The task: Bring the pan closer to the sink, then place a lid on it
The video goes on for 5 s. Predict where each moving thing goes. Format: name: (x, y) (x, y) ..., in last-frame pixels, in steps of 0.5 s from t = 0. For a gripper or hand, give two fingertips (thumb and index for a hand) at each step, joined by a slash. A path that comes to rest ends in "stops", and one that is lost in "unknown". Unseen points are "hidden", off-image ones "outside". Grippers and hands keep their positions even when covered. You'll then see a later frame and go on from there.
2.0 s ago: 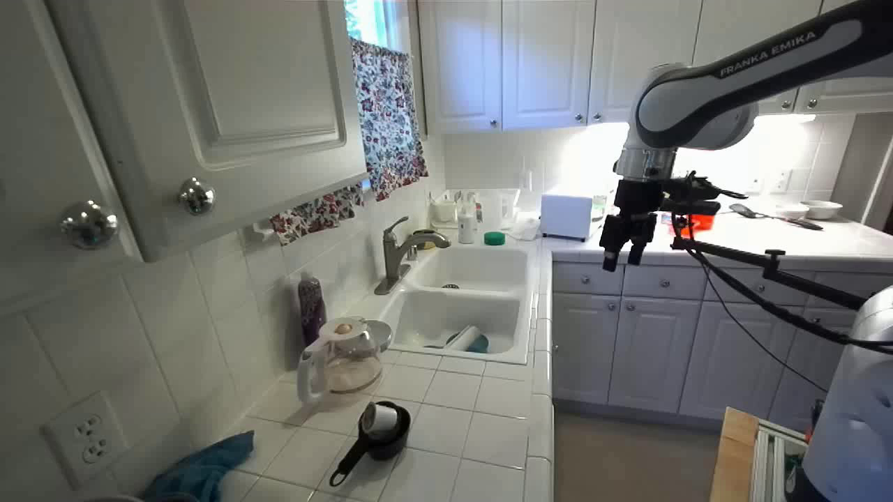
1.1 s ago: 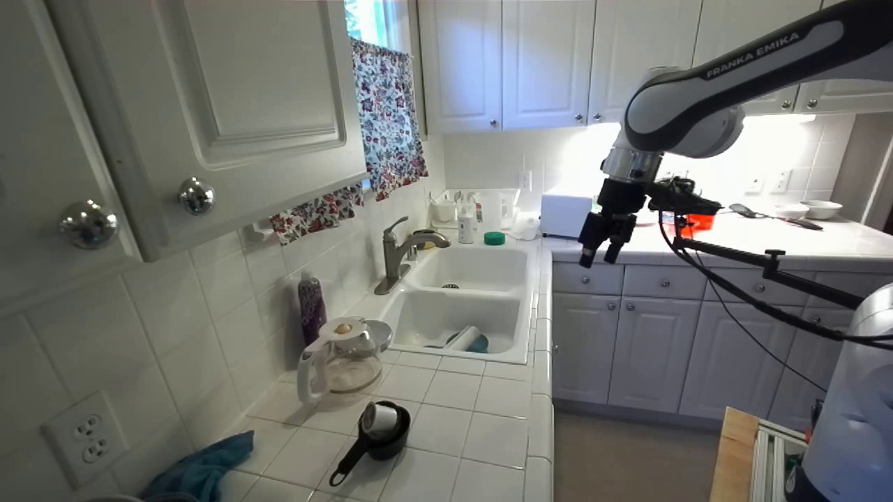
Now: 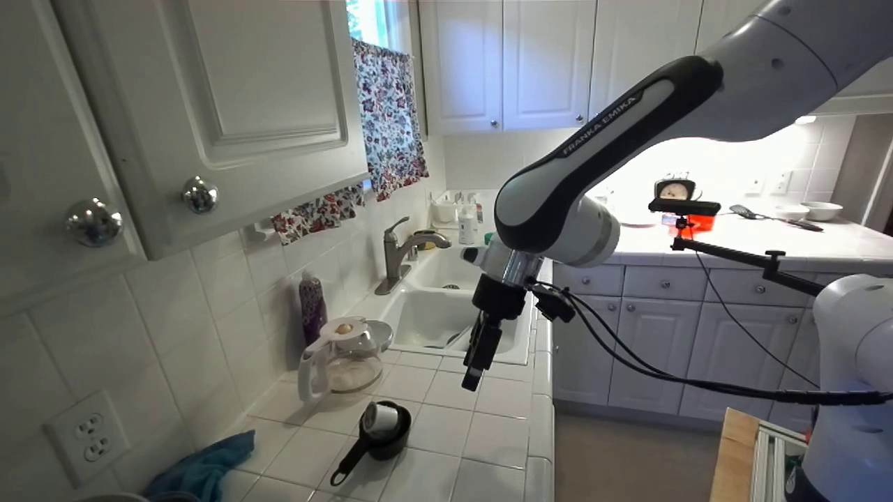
metal saucepan with black handle: (169, 498) (169, 498) (169, 498) (169, 498) (169, 498) (169, 498) (169, 498) (168, 498) (162, 496) (147, 492) (126, 487)
gripper: (469, 366)/(469, 386) (470, 363)/(469, 383) (439, 376)/(434, 398) (348, 416)/(334, 446) (283, 439)/(260, 472) (240, 468)/outside (202, 486)/outside (191, 501)/outside (179, 494)/(175, 497) (183, 480)/(181, 482) (170, 472)/(167, 473)

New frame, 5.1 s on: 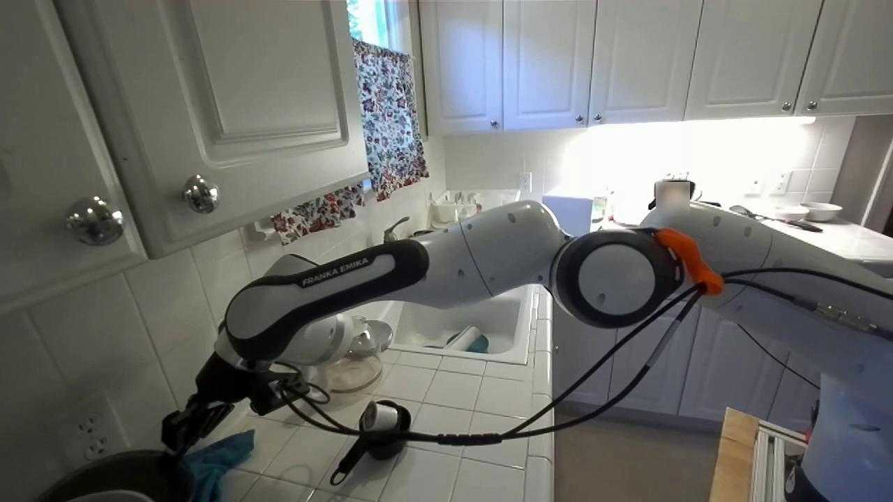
metal saucepan with black handle: (120, 485) (133, 466) (160, 446) (211, 426) (306, 402) (383, 352) (427, 317) (458, 326) (490, 335) (493, 346) (485, 358)
human hand: outside outside outside (889, 135)/(886, 146) outside outside (875, 139)/(869, 151) (869, 154)/(860, 167) (863, 169)/(850, 183) (862, 183)/(850, 195) (864, 196)/(853, 207)
gripper: (170, 465)/(167, 467) (189, 436)/(187, 437) (217, 408)/(214, 409) (267, 388)/(264, 389) (353, 371)/(352, 372) (432, 325)/(431, 325) (453, 287)/(451, 287) (480, 306)/(479, 306) (528, 323)/(526, 323) (529, 330)/(527, 330) (514, 338)/(512, 337)

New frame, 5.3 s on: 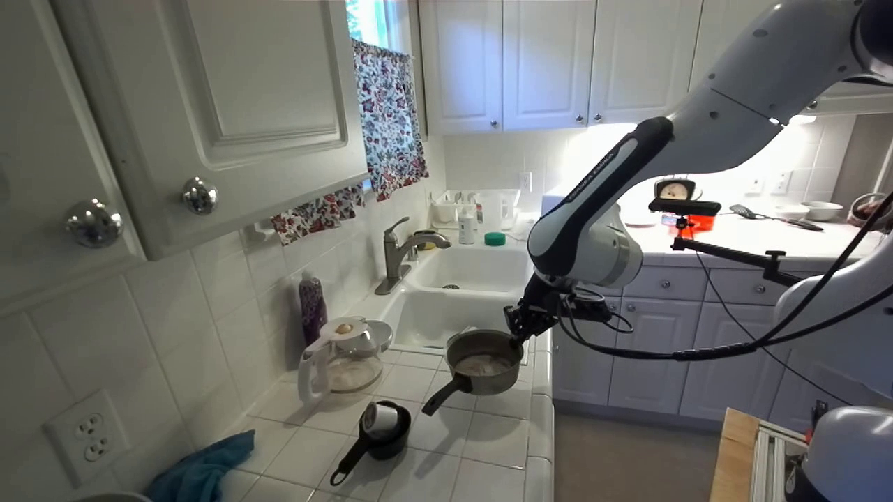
metal saucepan with black handle: (481, 364) (482, 363) (473, 357) (469, 352) (466, 349) (455, 347) (462, 349) (472, 340) (453, 340) (433, 356) (426, 368)
human hand: (865, 204)/(855, 213) (866, 217)/(857, 227) (862, 227)/(853, 237) (853, 242)/(844, 253) (844, 257)/(834, 269) outside outside outside outside outside outside
gripper: (515, 347)/(513, 347) (513, 342)/(511, 342) (503, 335)/(501, 336) (507, 334)/(505, 334) (504, 336)/(501, 336) (495, 341)/(493, 340) (502, 341)/(500, 340) (509, 330)/(507, 329) (485, 331)/(483, 331) (471, 344)/(469, 344) (463, 357)/(461, 356)

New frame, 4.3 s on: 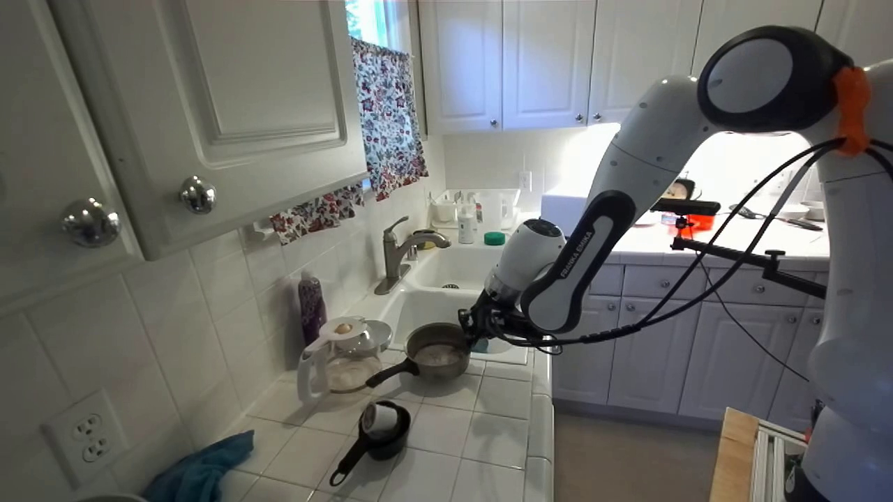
metal saucepan with black handle: (434, 353) (430, 363) (416, 376) stops
gripper: (470, 345)/(468, 344) (468, 352)/(466, 352) (454, 365)/(449, 365) (475, 350)/(452, 348) (487, 321)/(456, 329) (482, 320)/(451, 330) (454, 308)/(427, 317) (466, 278)/(446, 289) (433, 284)/(414, 295) (413, 288)/(394, 297) (412, 289)/(392, 298)

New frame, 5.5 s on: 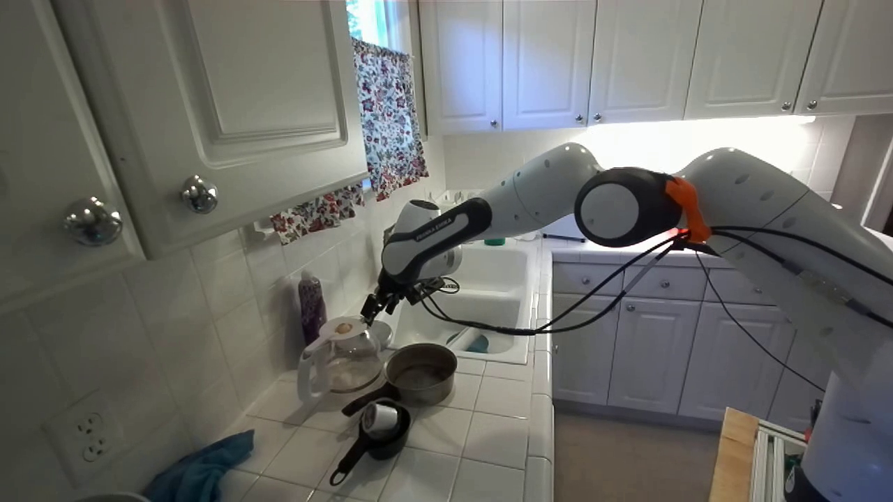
round silver lid: (367, 336) (367, 336) (367, 336) (367, 336) (367, 336) (368, 330) (372, 317) (375, 303) (388, 290) (410, 277) (420, 270)
gripper: (389, 313)/(369, 326) (391, 309)/(371, 323) (385, 311)/(365, 325) (375, 312)/(355, 327) (367, 319)/(353, 330) (363, 326)/(357, 331) (366, 320)/(361, 324) (378, 296)/(372, 300) (386, 276)/(379, 279) (416, 268)/(409, 269) (424, 258)/(416, 259)

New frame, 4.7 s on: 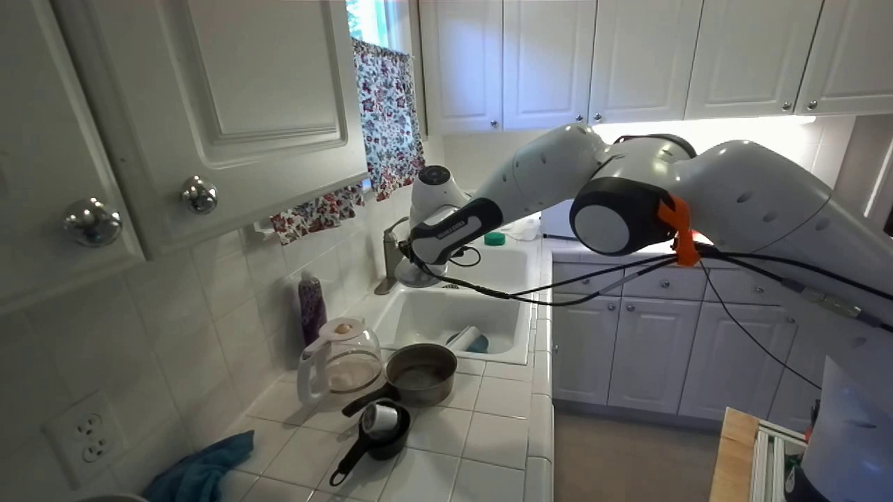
round silver lid: (420, 271) (420, 269) (431, 268) (441, 278) (427, 303) (426, 321) (430, 331) (426, 339) (421, 346) (417, 356) (420, 361)
gripper: (424, 259)/(416, 260) (425, 258)/(417, 259) (434, 255)/(426, 257) (449, 263)/(441, 264) (431, 294)/(422, 295) (427, 309)/(418, 311) (434, 315)/(426, 318) (434, 315)/(426, 319) (421, 326)/(414, 332) (416, 335)/(408, 341) (421, 343)/(412, 348)

